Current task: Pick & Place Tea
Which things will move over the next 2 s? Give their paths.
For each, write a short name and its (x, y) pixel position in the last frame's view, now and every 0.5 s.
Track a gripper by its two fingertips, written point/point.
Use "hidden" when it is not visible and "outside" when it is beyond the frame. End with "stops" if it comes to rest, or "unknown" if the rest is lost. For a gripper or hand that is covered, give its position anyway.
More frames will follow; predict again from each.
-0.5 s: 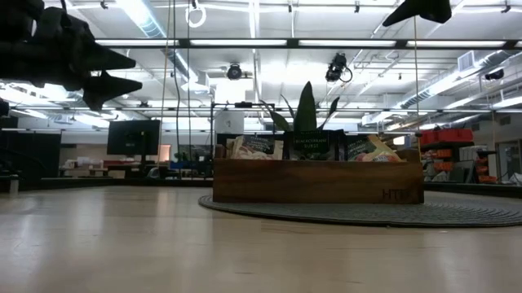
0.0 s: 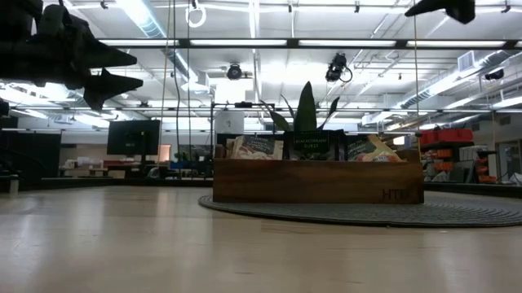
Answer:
robot's right gripper: outside/(404, 16) (430, 43)/(430, 44) (447, 0)/(447, 0) outside (434, 44)/(434, 44)

